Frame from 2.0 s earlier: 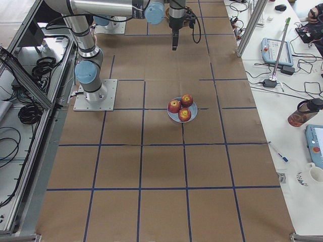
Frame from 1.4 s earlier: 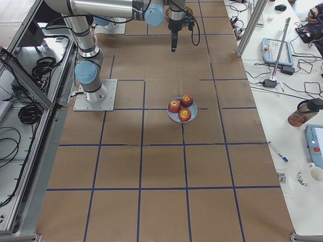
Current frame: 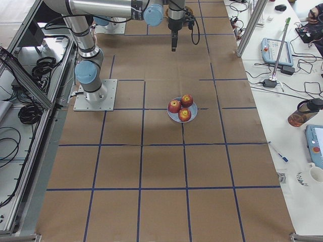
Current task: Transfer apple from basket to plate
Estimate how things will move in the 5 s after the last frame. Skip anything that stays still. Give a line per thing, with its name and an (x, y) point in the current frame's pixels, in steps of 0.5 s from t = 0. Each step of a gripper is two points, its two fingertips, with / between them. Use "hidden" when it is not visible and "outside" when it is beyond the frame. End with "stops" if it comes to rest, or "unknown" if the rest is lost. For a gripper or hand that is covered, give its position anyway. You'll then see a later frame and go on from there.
robot's left gripper: outside/(181, 2) outside/(181, 2) outside/(181, 5) (183, 2)/(181, 7) (181, 8)/(180, 14) (179, 11)/(178, 16) (178, 14)/(177, 19) (178, 16)/(177, 21) (180, 13)/(179, 17) (184, 12)/(184, 17) (181, 28)/(181, 33)

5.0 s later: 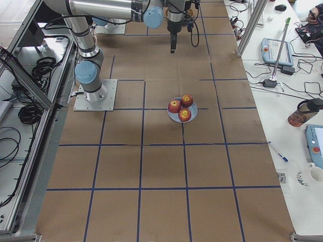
robot's left gripper: (180, 29)/(181, 34) (179, 45)/(179, 49) (179, 50)/(179, 54) (179, 50)/(179, 56) (181, 44)/(181, 51) (183, 17)/(184, 24) outside outside outside stops
robot's right gripper: (172, 43)/(172, 53) (172, 43)/(172, 53) (172, 43)/(172, 53) (172, 43)/(172, 53) (172, 43)/(172, 53) (172, 43)/(172, 53) (172, 43)/(172, 53) (172, 43)/(172, 53) (177, 42)/(176, 52) (184, 35)/(184, 44) (186, 33)/(186, 42)

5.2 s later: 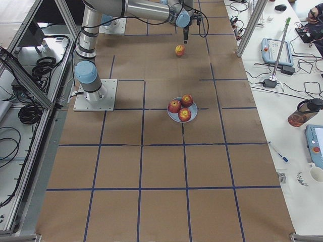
red-yellow apple: (180, 50) (180, 50) (180, 50) (180, 50) (182, 55) (185, 59) (187, 64) (186, 76) (184, 89) (183, 101) (182, 101)
robot's right gripper: (186, 35)/(185, 43) (183, 42)/(183, 49) (181, 46)/(180, 53) (182, 48)/(181, 55) (181, 49)/(181, 53) (188, 47)/(188, 52) (189, 63)/(190, 68) (186, 82)/(188, 88) (186, 95)/(187, 101) (183, 99)/(183, 106) (183, 96)/(184, 108)

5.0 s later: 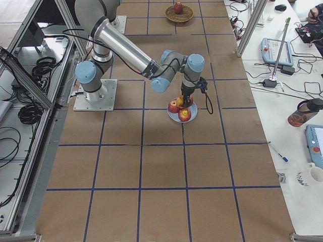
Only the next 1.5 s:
robot's right gripper: (183, 96)/(185, 108) (189, 87)/(192, 99) (185, 60)/(186, 72) (178, 39)/(177, 50)

